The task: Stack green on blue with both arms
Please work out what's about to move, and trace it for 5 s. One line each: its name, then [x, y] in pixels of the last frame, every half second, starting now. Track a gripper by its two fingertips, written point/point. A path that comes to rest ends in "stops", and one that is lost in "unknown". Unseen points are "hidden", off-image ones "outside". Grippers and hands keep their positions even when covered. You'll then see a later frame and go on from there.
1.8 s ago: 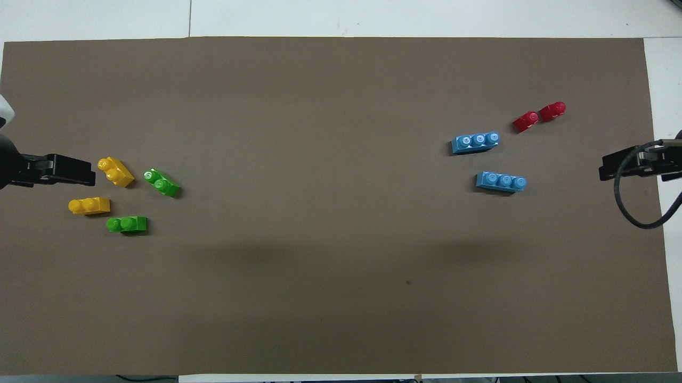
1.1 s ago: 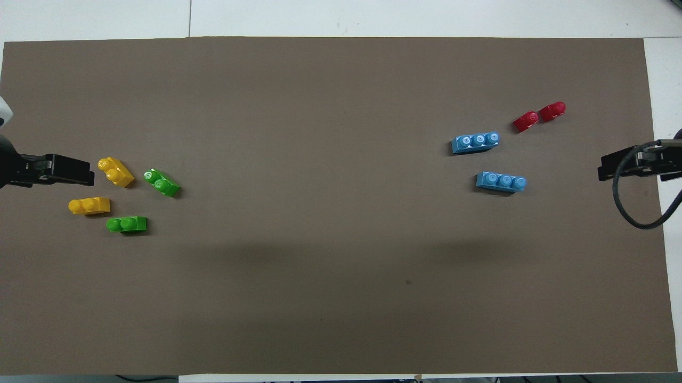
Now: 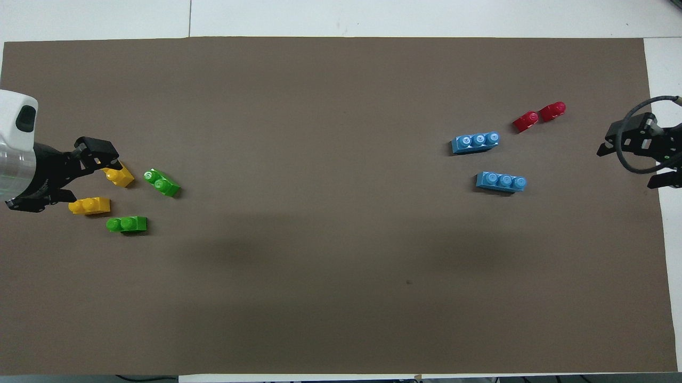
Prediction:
green toy brick: [161, 183] [161, 183] [161, 183] [161, 183] [161, 183] [161, 183] [162, 181] [164, 177] [169, 171] [182, 161] [196, 164]
robot's left gripper: [114, 163]/[71, 194] [129, 158]/[99, 193] [148, 159]/[123, 193] [149, 158]/[128, 192] [160, 155]/[140, 187] [162, 156]/[143, 187] [161, 169]/[154, 180] [161, 164]/[154, 176] [154, 147]/[146, 160] [180, 148]/[174, 164] [188, 154]/[184, 172]
robot's right gripper: [651, 180]/[603, 151] [616, 189]/[596, 138] [589, 182]/[580, 138] [555, 166]/[551, 125] [528, 154]/[524, 117] [510, 146]/[505, 112] [498, 147]/[491, 114] [488, 157]/[480, 124] [486, 158]/[479, 126] [487, 158]/[481, 128] [482, 147]/[480, 134]

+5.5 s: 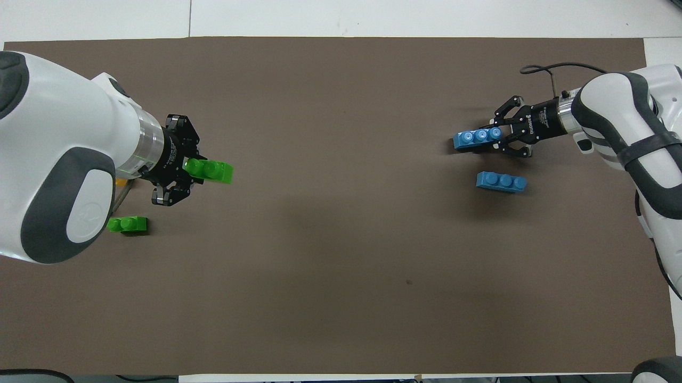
green toy brick: [209, 170] [210, 170] [219, 171] [241, 173] [270, 173] [290, 176] [301, 177] [305, 176] [307, 174] stops
blue toy brick: [477, 138] [432, 111] [362, 138] [311, 164] [313, 172] [315, 173] stops
robot's left gripper: [201, 161]/[198, 179] [201, 161]/[200, 179] [214, 164]/[212, 183] [225, 161]/[224, 179] [257, 164]/[257, 180] [283, 168]/[282, 184] [289, 169]/[289, 183] [293, 168]/[293, 183] [297, 166]/[298, 180] stops
robot's right gripper: [485, 131]/[483, 118] [418, 124]/[416, 109] [332, 151]/[332, 136] [320, 172]/[319, 158] [324, 178]/[323, 164] stops

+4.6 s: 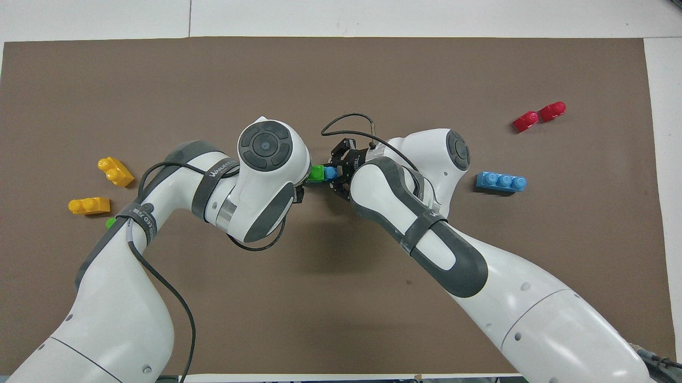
robot's left gripper: [299, 166]/[300, 180] [300, 164]/[301, 184] [297, 151]/[296, 189] [269, 142]/[265, 185] [208, 128]/[196, 172] [137, 131]/[104, 167] [114, 148]/[64, 166] [104, 159]/[50, 172] stops
robot's right gripper: [326, 180]/[325, 167] [326, 181]/[325, 166] [328, 188]/[325, 152] [341, 176]/[340, 138] [388, 157]/[386, 117] [456, 155]/[449, 112] [514, 159]/[498, 116] [571, 159]/[540, 124] [609, 155]/[565, 136] [633, 150]/[581, 142] [638, 152]/[586, 147]

